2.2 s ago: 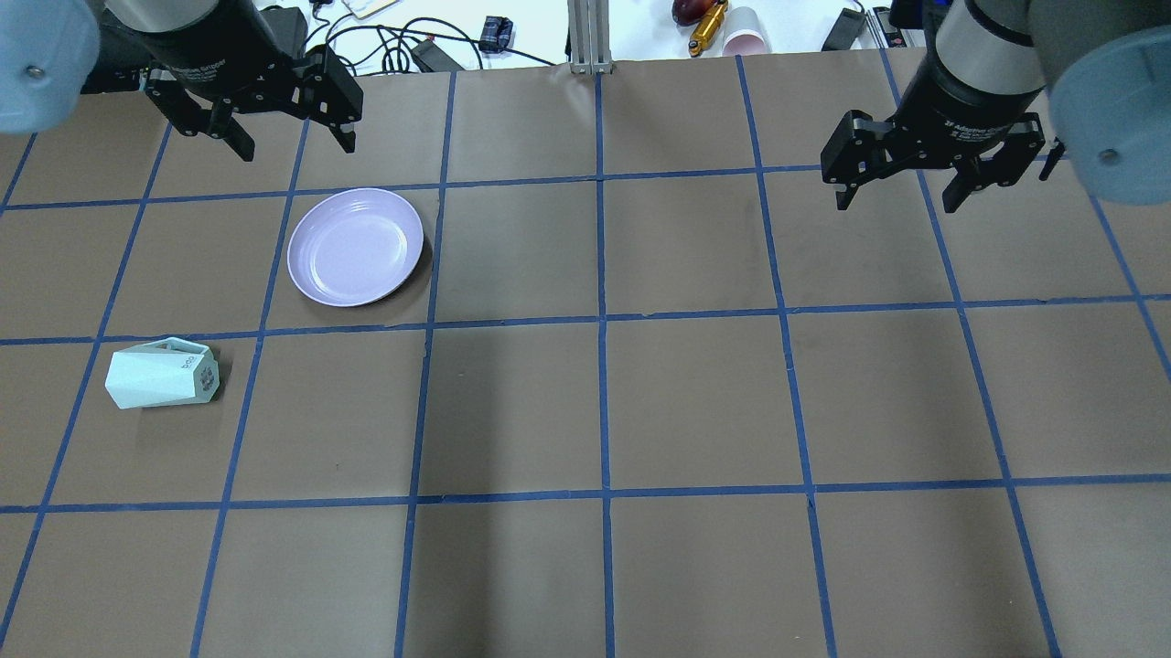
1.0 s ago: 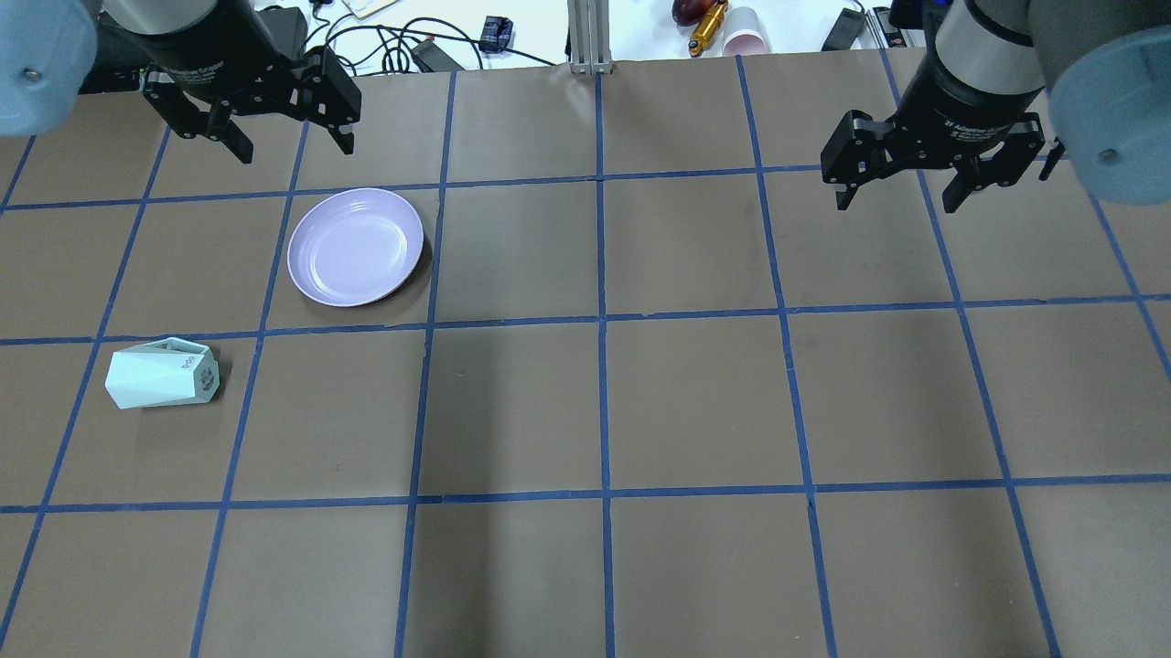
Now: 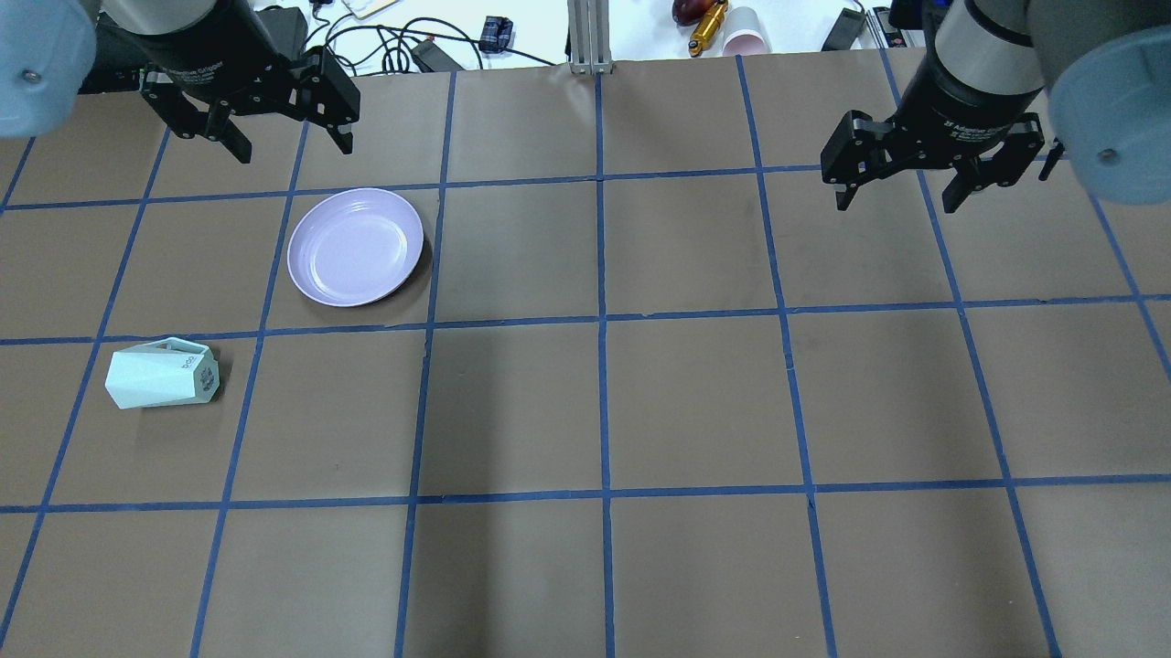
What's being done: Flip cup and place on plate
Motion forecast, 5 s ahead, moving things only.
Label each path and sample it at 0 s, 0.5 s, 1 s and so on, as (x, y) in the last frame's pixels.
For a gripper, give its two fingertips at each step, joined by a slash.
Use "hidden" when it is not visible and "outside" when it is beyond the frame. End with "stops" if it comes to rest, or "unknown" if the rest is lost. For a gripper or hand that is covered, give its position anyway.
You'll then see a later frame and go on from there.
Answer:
left gripper: (245, 161)/(348, 152) (241, 166)/(343, 158) (224, 185)/(324, 180) (152, 183)/(248, 189) (73, 192)/(167, 204) (11, 222)/(57, 237) outside outside (0, 333)/(13, 311) (0, 342)/(22, 319) (23, 359)/(47, 337)

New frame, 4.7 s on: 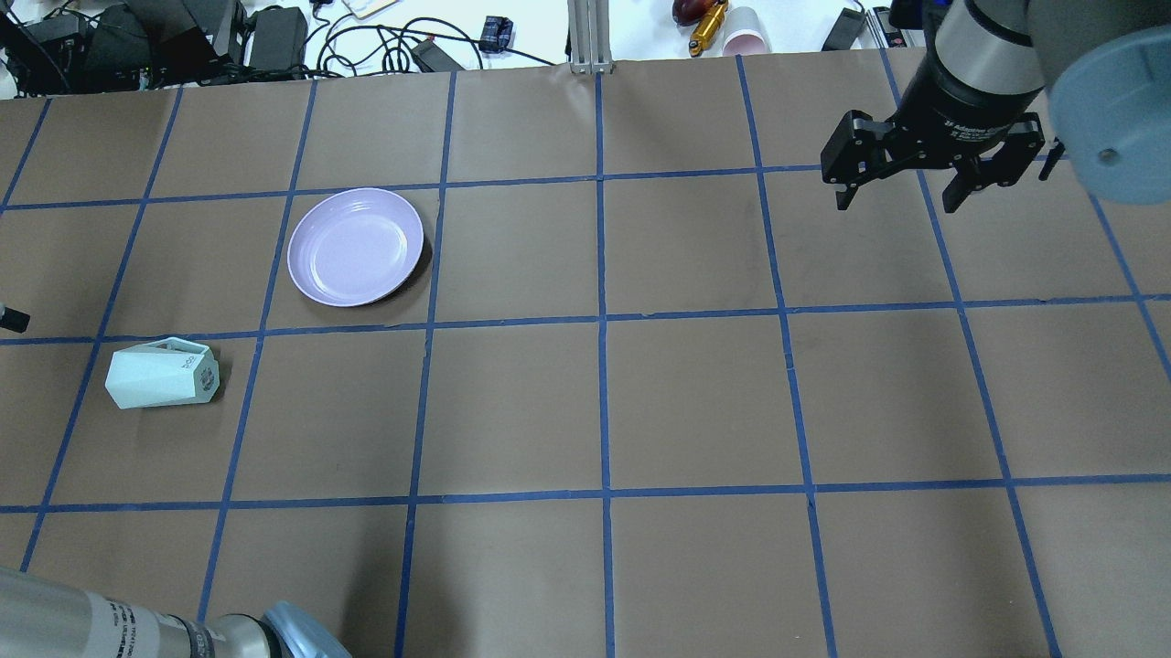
left gripper: (0, 347)/(27, 324) (37, 366)/(59, 345) (61, 375)/(72, 353) (89, 376)/(87, 351) (101, 377)/(96, 352) (112, 377)/(106, 354) (123, 379)/(118, 356) (134, 380)/(130, 358) (144, 380)/(140, 357) (150, 380)/(146, 358) (157, 376)/(156, 360)

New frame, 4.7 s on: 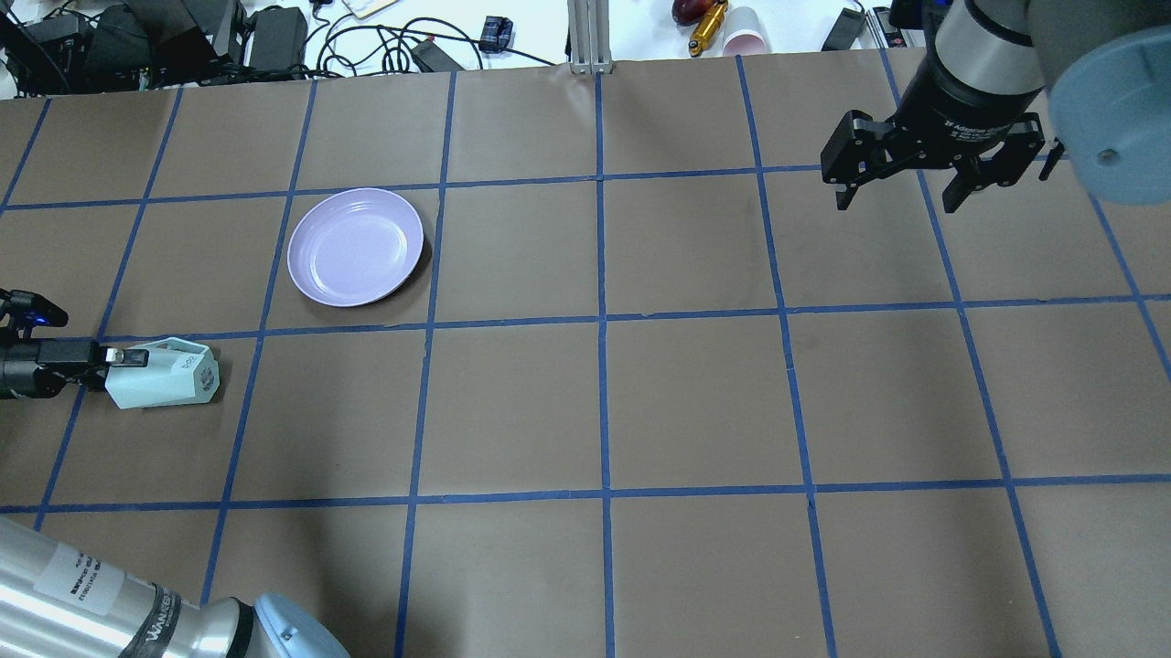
mint green hexagonal cup: (163, 375) (163, 374) (161, 371) (157, 366) (153, 361) (152, 356) (152, 344) (151, 318) (150, 292) (163, 273) (196, 261)
left gripper: (152, 380)/(148, 358) (161, 374)/(160, 362) (165, 368)/(167, 362) (162, 364)/(164, 358) (159, 360)/(161, 354) (158, 355)/(160, 350) (160, 342)/(162, 336) (165, 314)/(168, 309) (169, 286)/(174, 282) (187, 265)/(193, 262) (224, 252)/(231, 249)

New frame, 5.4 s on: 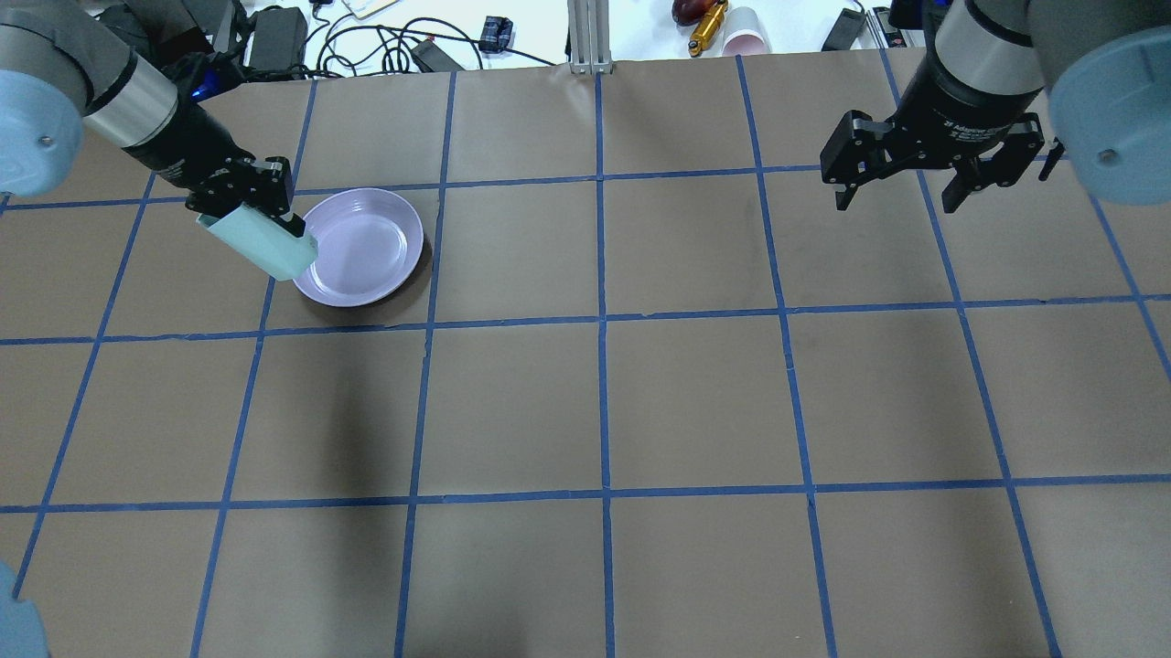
mint green hexagonal cup: (260, 238) (290, 223) (303, 223) (313, 227) (322, 234) (332, 241) (341, 247) (343, 249) (333, 239) stops
left gripper: (293, 232)/(302, 230) (321, 226)/(332, 224) (332, 231)/(343, 229) (340, 236)/(349, 234) (350, 243)/(360, 241) (360, 250)/(370, 248) (368, 257)/(379, 255) (370, 260)/(381, 258) (326, 261)/(399, 267) (320, 259)/(399, 264) (316, 255)/(399, 259)

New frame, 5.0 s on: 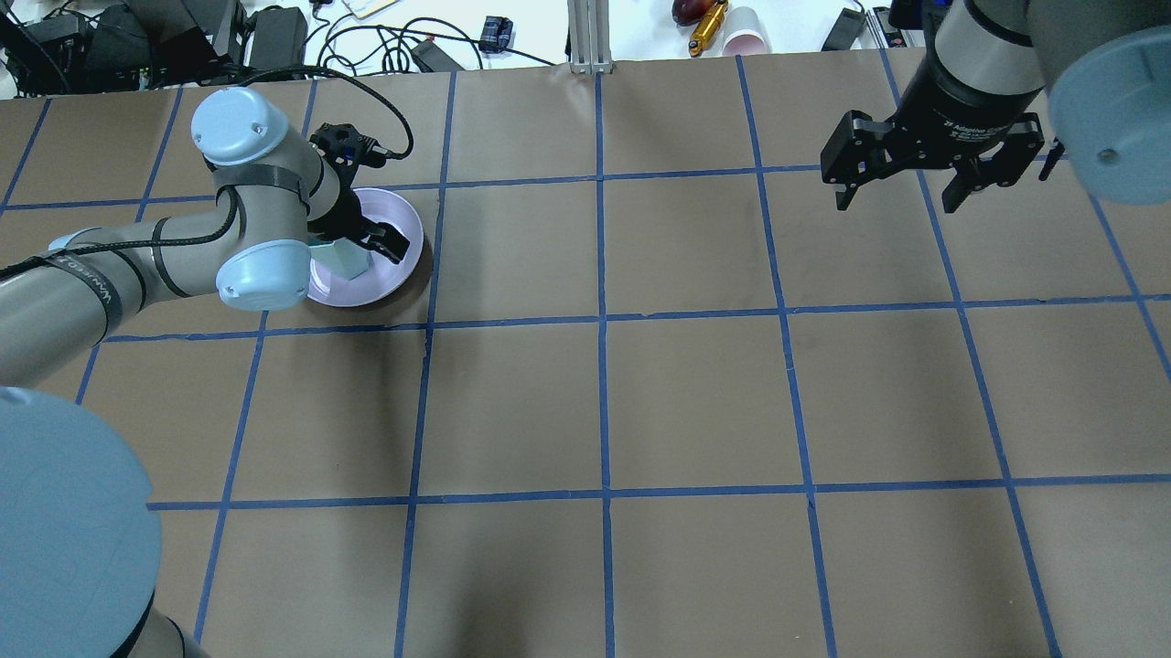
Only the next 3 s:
left gripper: (317, 256)/(399, 260) (313, 244)/(402, 248) (302, 228)/(395, 230) (275, 200)/(363, 206) (252, 203)/(349, 201) (254, 202)/(353, 198) (267, 196)/(366, 190)

